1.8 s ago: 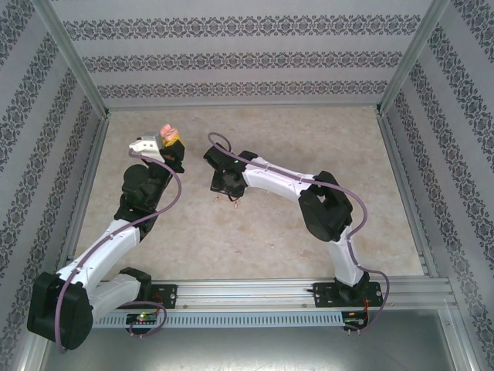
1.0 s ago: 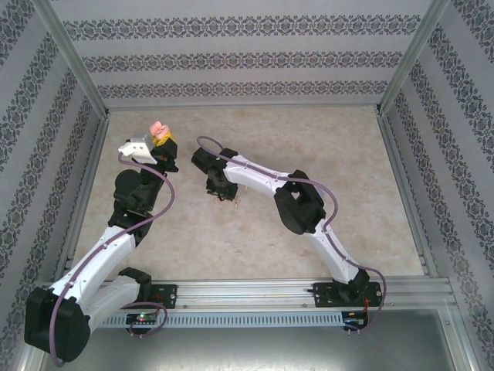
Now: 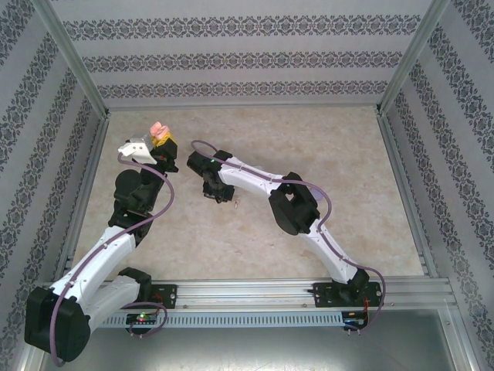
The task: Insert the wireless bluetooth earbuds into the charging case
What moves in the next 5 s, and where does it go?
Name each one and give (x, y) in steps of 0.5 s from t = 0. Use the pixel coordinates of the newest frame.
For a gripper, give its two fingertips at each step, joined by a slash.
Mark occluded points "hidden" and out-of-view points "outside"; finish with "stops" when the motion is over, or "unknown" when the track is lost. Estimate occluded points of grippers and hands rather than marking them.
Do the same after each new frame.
pink round charging case: (160, 131) (164, 131) (168, 131) (178, 133) (200, 145) (222, 154) (230, 154) stops
robot's left gripper: (164, 133)/(169, 133) (165, 134)/(170, 134) (172, 133)/(177, 134) (182, 136)/(187, 138) (204, 148)/(208, 152) (226, 160)/(230, 164) (233, 154)/(236, 159) (237, 157)/(240, 162) stops
robot's right gripper: (218, 197)/(223, 198) (218, 198)/(222, 198) (215, 183)/(219, 183) (226, 157)/(230, 157) (243, 143)/(248, 142) (251, 135)/(256, 134) (242, 146)/(246, 144) (237, 149)/(241, 146) (236, 150)/(240, 147) (235, 153)/(237, 151) (232, 158)/(236, 154)

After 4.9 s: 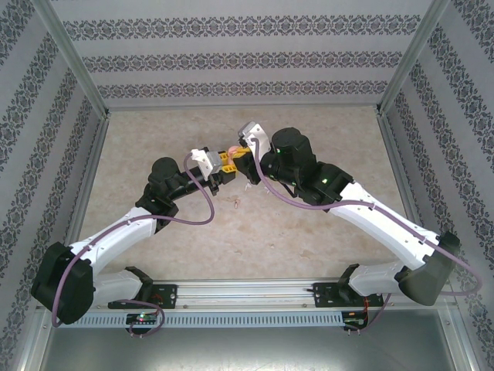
pink round charging case: (234, 154) (234, 153) (234, 151) (228, 150) (213, 147) (199, 145) (195, 146) (191, 146) stops
pink earbud: hidden hidden hidden (229, 149) (214, 147) (199, 146) (195, 147) (191, 147) stops
robot's left gripper: (238, 158)/(241, 163) (237, 155)/(240, 160) (236, 152)/(239, 157) (233, 153)/(236, 157) (214, 148)/(219, 152) (202, 148)/(207, 151) (195, 149)/(200, 151) stops
robot's right gripper: (233, 158)/(236, 154) (224, 158)/(232, 150) (228, 145)/(244, 136) (256, 129)/(274, 128) (254, 175)/(269, 179) (237, 196)/(250, 198) (234, 197)/(245, 199) (235, 199)/(244, 200) (232, 200)/(240, 201) stops

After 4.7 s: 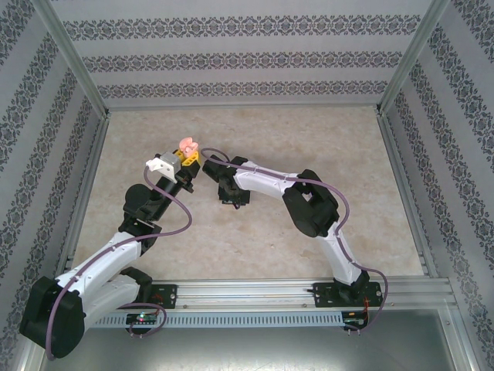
pink round charging case: (188, 147) (189, 147) (191, 147) (199, 147) (211, 148) (221, 146) stops
pink earbud: (188, 148) (188, 148) (191, 148) (199, 148) (211, 148) (221, 146) (224, 145) (224, 145) (224, 145) (223, 145) hidden
robot's left gripper: (191, 149)/(196, 151) (192, 149)/(197, 152) (194, 149)/(198, 152) (202, 150)/(206, 154) (214, 152)/(217, 156) (225, 149)/(228, 153) (229, 148)/(232, 153) stops
robot's right gripper: (232, 201)/(239, 202) (235, 201)/(239, 202) (240, 194)/(244, 195) (253, 160)/(257, 161) (255, 132)/(259, 133) (237, 132)/(243, 131) (233, 132)/(238, 131) (229, 134)/(234, 134) (228, 135)/(233, 135) stops

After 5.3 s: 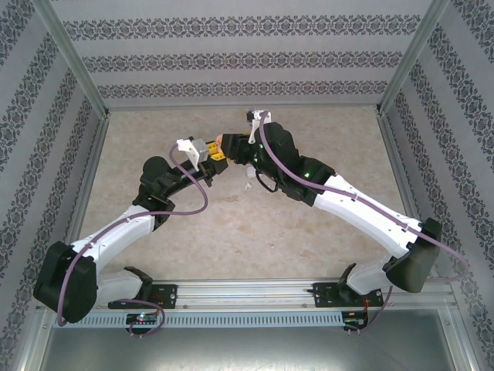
pink round charging case: (224, 144) (227, 146) (229, 154) (233, 160) (235, 161) (224, 167) hidden hidden (212, 180) stops
pink earbud: hidden (227, 147) (230, 154) (234, 160) hidden hidden hidden hidden hidden hidden hidden
pink earbud: hidden (231, 146) (234, 155) (238, 161) hidden hidden hidden hidden hidden hidden hidden
robot's left gripper: (228, 146)/(232, 151) (229, 147)/(233, 152) (233, 160)/(236, 164) (237, 164)/(239, 168) (238, 163)/(241, 167) (226, 170)/(230, 171) (212, 177)/(216, 176) (212, 184)/(216, 182) (204, 182)/(212, 177) (182, 164)/(193, 160) (161, 145)/(183, 140)
robot's right gripper: (225, 137)/(238, 137) (248, 118)/(264, 121) (245, 124)/(249, 125) (231, 142)/(231, 142) (263, 151)/(266, 151) (277, 168)/(289, 171) (275, 172)/(290, 175) (274, 171)/(290, 173) (272, 167)/(290, 170) (267, 163)/(286, 165) (253, 164)/(273, 164)

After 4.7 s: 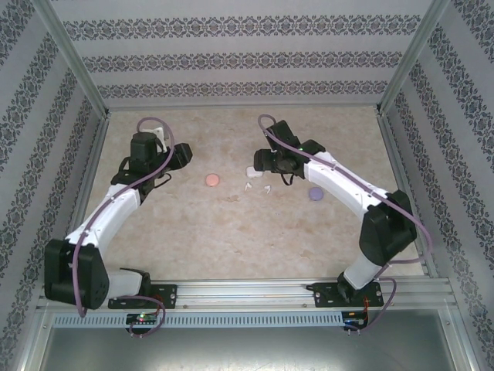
white charging case: (255, 172) (255, 172) (255, 172) (255, 172) (255, 172) (255, 172) (253, 165) (243, 144) (234, 143) (229, 142) (228, 142)
robot's left gripper: (174, 153)/(188, 149) (151, 142)/(177, 135) (129, 146)/(156, 133) (129, 146)/(156, 134) (132, 152)/(158, 137) (138, 157)/(162, 141) (169, 166)/(187, 156) (199, 157)/(213, 156) (220, 154)/(230, 155) (224, 147)/(231, 149) (226, 146)/(232, 147)
robot's right gripper: (261, 163)/(280, 164) (250, 164)/(269, 164) (245, 170)/(265, 168) (246, 171)/(266, 170) (247, 172)/(265, 171) (248, 171)/(262, 171) (247, 163)/(261, 165) (238, 137)/(251, 144) (231, 133)/(242, 145) (226, 134)/(236, 146) (225, 136)/(236, 147)

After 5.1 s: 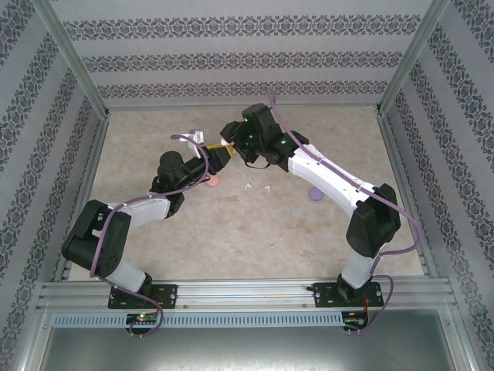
white charging case: (228, 142) (227, 142) (229, 145) (232, 151) (236, 157) (237, 158) (239, 159) (239, 158) (239, 156) (240, 156) (242, 152)
robot's left gripper: (226, 145)/(232, 147) (228, 144)/(232, 145) (229, 143)/(232, 144) (230, 150)/(233, 150) (234, 159)/(236, 160) (238, 160)/(240, 162) (239, 162)/(240, 163) (239, 160)/(240, 162) (238, 158)/(240, 160) (240, 159)/(241, 160) (241, 155)/(242, 157)
robot's right gripper: (225, 135)/(236, 147) (223, 135)/(234, 147) (224, 133)/(236, 147) (259, 130)/(272, 145) (254, 153)/(267, 151) (241, 161)/(251, 157) (254, 156)/(264, 155) (250, 158)/(259, 155) (245, 154)/(253, 152) (255, 154)/(263, 154) (255, 155)/(260, 154)

